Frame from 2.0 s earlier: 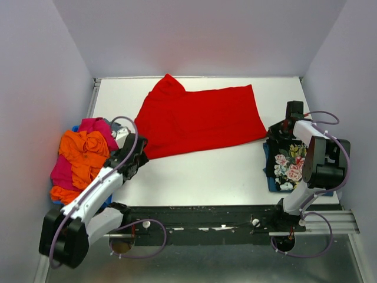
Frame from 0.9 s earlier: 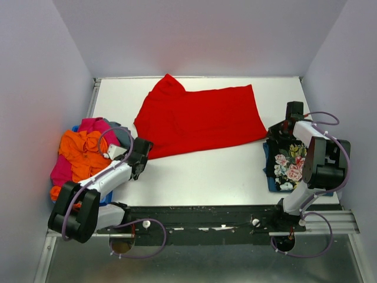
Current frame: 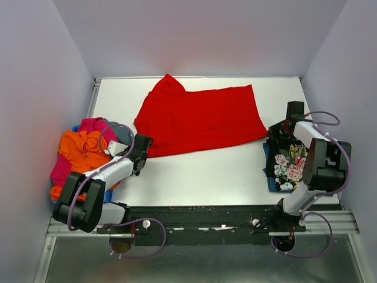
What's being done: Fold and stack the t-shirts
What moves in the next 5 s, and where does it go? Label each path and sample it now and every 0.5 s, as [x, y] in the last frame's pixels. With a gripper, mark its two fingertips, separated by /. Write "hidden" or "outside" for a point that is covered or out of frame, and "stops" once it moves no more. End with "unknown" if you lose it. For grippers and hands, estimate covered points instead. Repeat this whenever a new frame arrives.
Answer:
red t-shirt: [196, 120] [196, 120] [196, 118] [193, 131] [192, 133] [192, 137] [193, 140] stops
robot's left gripper: [141, 156]/[141, 156] [136, 153]/[136, 153] [133, 136]/[133, 136] [133, 152]/[133, 152] [127, 148]/[127, 148] [132, 173]/[132, 173] [128, 178]/[131, 170] [132, 166]/[134, 163] [146, 147]/[147, 146] [152, 140]/[152, 140] [152, 139]/[152, 139]
robot's right gripper: [268, 135]/[268, 135] [269, 133]/[269, 133] [273, 124]/[273, 124] [268, 130]/[268, 130] [274, 124]/[274, 124] [266, 150]/[266, 150] [271, 144]/[275, 150] [232, 126]/[237, 128] [189, 128]/[193, 129] [175, 134]/[176, 134] [170, 140]/[173, 141]

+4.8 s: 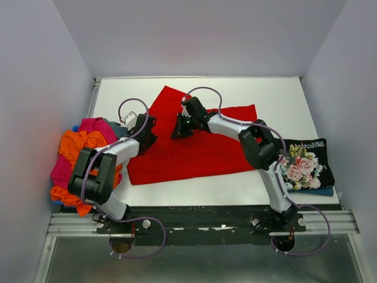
robot's right gripper: [172, 138]/[172, 138] [167, 143]/[170, 144] [164, 141]/[166, 141] [166, 143]/[168, 143] [171, 126]/[172, 126] [175, 134]/[177, 134] [168, 138]/[170, 138] [164, 140]/[165, 140] [167, 130]/[170, 130] [166, 136]/[173, 136] [163, 139]/[169, 141]

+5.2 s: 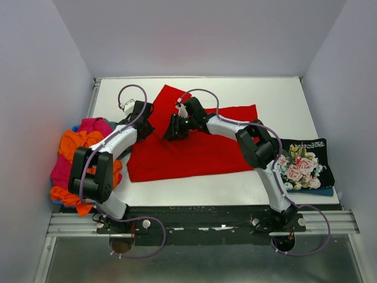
robot's left gripper: [148, 132]/[148, 132] [146, 128]/[146, 128] [143, 133]/[143, 133] [154, 128]/[159, 126] [168, 125]/[176, 126] [164, 134]/[170, 134] [162, 142]/[162, 142] [157, 149]/[157, 149] [155, 150]/[156, 150] [151, 160]/[156, 156] [139, 157]/[143, 153]
robot's right gripper: [163, 139]/[167, 140] [159, 143]/[162, 142] [157, 152]/[160, 150] [179, 135]/[182, 135] [193, 131]/[193, 131] [196, 129]/[196, 129] [194, 127]/[194, 127] [177, 131]/[178, 131] [169, 142]/[172, 142] [161, 152]/[165, 152] [158, 156]/[163, 155]

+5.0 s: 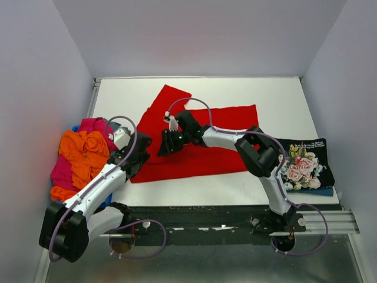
robot's left gripper: [139, 157]/[144, 154] [126, 143]/[130, 139] [127, 146]/[131, 143] [137, 151]/[140, 148] [142, 156]/[142, 156] stops
robot's right gripper: [158, 156]/[163, 155] [148, 157]/[154, 153] [149, 165]/[154, 161] [157, 169]/[161, 165] [148, 161]/[153, 157] [147, 156]/[147, 156] [157, 165]/[157, 165] [160, 167]/[164, 164] [159, 170]/[163, 166] [157, 175]/[161, 170] [159, 172]/[160, 172]

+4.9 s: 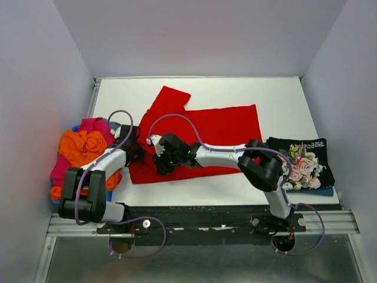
robot's left gripper: [143, 156]/[143, 156] [142, 153]/[142, 153] [139, 142]/[140, 142] [141, 144]/[142, 143] [148, 139]/[148, 139] [148, 136]/[151, 134] [149, 135]/[151, 134] [146, 123]/[149, 121] [150, 92]/[160, 87] [154, 93]/[162, 89] [163, 92]/[165, 90]
robot's right gripper: [158, 173]/[161, 170] [159, 171]/[159, 171] [161, 143]/[161, 143] [173, 134]/[173, 134] [178, 136]/[178, 136] [180, 132]/[180, 132] [180, 128]/[182, 129] [192, 124]/[195, 125] [212, 117]/[215, 118] [226, 109]/[229, 111] [245, 100]/[250, 104]

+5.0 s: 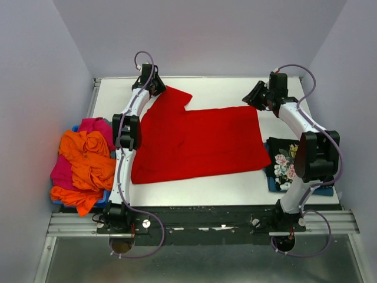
robot's left gripper: [162, 92]/[165, 89] [165, 90]/[165, 90] [159, 91]/[159, 91] [155, 94]/[163, 88] [154, 93]/[161, 87] [157, 91]/[162, 87] [166, 90]/[166, 90] [167, 91]/[167, 91] [161, 86]/[165, 83] [154, 91]/[164, 86] [162, 94]/[168, 91]
robot's right gripper: [243, 100]/[248, 103] [247, 104]/[255, 109] [252, 101]/[259, 105] [252, 103]/[257, 106] [254, 106]/[254, 106] [253, 107]/[253, 107] [253, 107]/[253, 107] [254, 106]/[254, 106] [254, 104]/[254, 104] [254, 103]/[254, 103] [252, 102]/[257, 106]

